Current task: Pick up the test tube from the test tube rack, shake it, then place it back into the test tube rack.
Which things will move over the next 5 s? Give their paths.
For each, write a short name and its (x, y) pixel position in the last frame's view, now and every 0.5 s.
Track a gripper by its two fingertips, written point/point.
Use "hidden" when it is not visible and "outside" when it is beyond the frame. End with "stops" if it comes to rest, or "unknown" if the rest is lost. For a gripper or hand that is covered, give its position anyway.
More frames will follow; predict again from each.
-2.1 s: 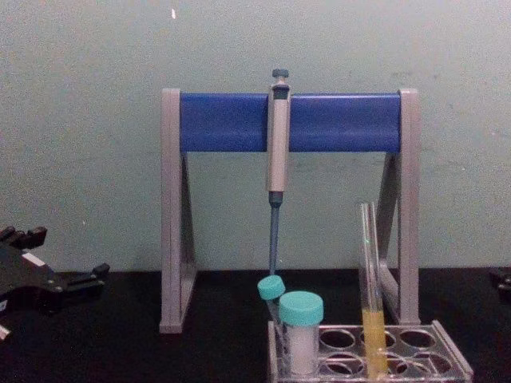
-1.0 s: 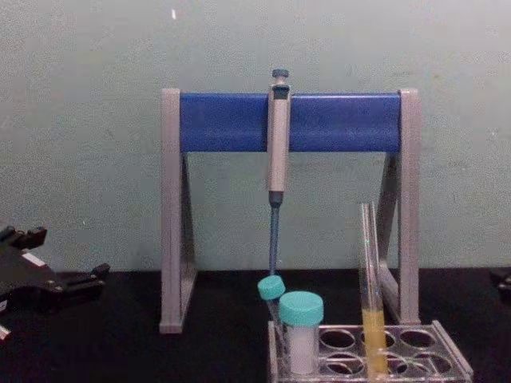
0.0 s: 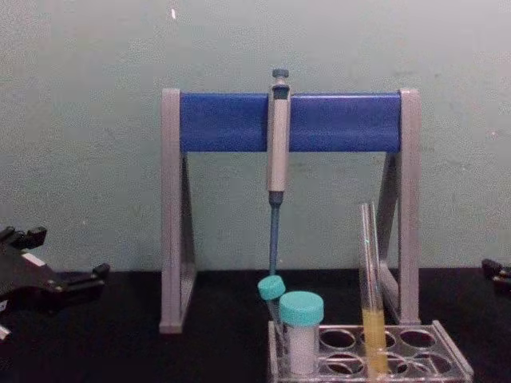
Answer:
robot's right gripper: (489, 265)/outside (461, 256)/outside (399, 237)/(449, 204) (367, 223)/(414, 205) (351, 239)/(397, 225) (342, 245)/(387, 231) (344, 245)/(389, 231) (344, 245)/(388, 231) (351, 242)/(379, 233) (362, 239)/(373, 236) (363, 239)/(373, 236)

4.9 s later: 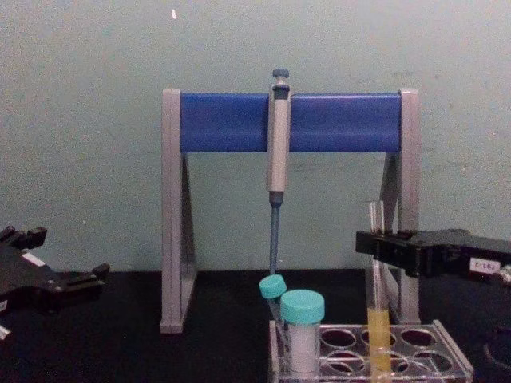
glass test tube with yellow liquid: (378, 295) (378, 285) (380, 244) (386, 184) (376, 179) (359, 194) (432, 200) (429, 192) (420, 194) (443, 209) (465, 223)
robot's right gripper: (363, 239)/(373, 236) (364, 227)/(374, 224) (371, 177)/(382, 174) (378, 124)/(389, 120) (365, 124)/(377, 118) (354, 131)/(363, 126) (437, 135)/(446, 130) (416, 136)/(427, 130) (364, 122)/(374, 118) (393, 117)/(400, 114) (445, 157)/(452, 149)

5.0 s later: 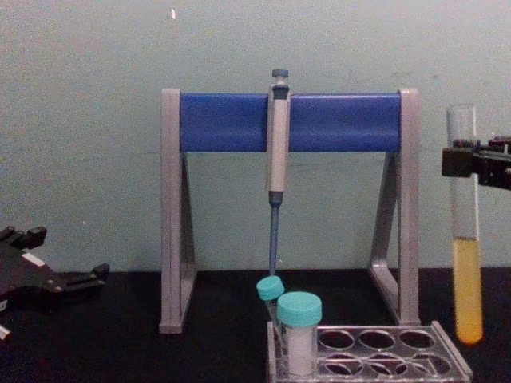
glass test tube with yellow liquid: (465, 223) (430, 208) (396, 193) (393, 188) (438, 196) (410, 187) (370, 190) (379, 200) (382, 225) (382, 247) (378, 267)
robot's right gripper: (445, 157)/(452, 149) (418, 146)/(427, 138) (377, 122)/(387, 118) (375, 122)/(381, 119) (426, 129)/(433, 124) (398, 125)/(407, 121) (361, 126)/(369, 122) (370, 136)/(378, 132) (371, 163)/(379, 158) (369, 187)/(377, 182) (363, 208)/(371, 203)

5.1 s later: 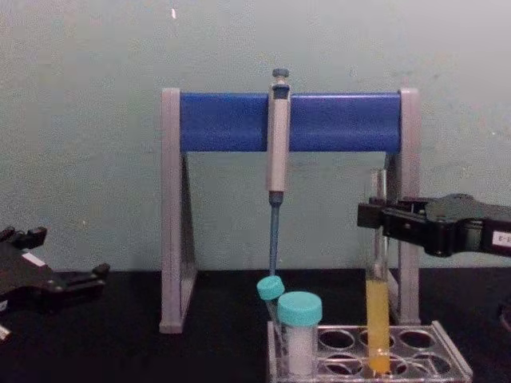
glass test tube with yellow liquid: (377, 271) (372, 282) (370, 289) (369, 293) (368, 297) (368, 300) (369, 300) (369, 300) stops
robot's right gripper: (362, 211)/(369, 206) (356, 224)/(364, 218) (353, 230)/(361, 224) (352, 236)/(360, 230) (350, 242)/(357, 236) (351, 246)/(358, 240) (352, 248)/(360, 242) (352, 249)/(360, 243) (342, 255)/(364, 238) (339, 259)/(370, 234) (368, 180)/(406, 163)

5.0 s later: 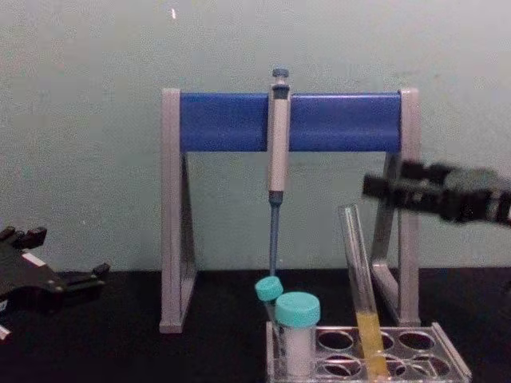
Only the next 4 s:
robot's right gripper: (368, 180)/(406, 163) (437, 198)/(494, 180) (459, 270)/outside stops

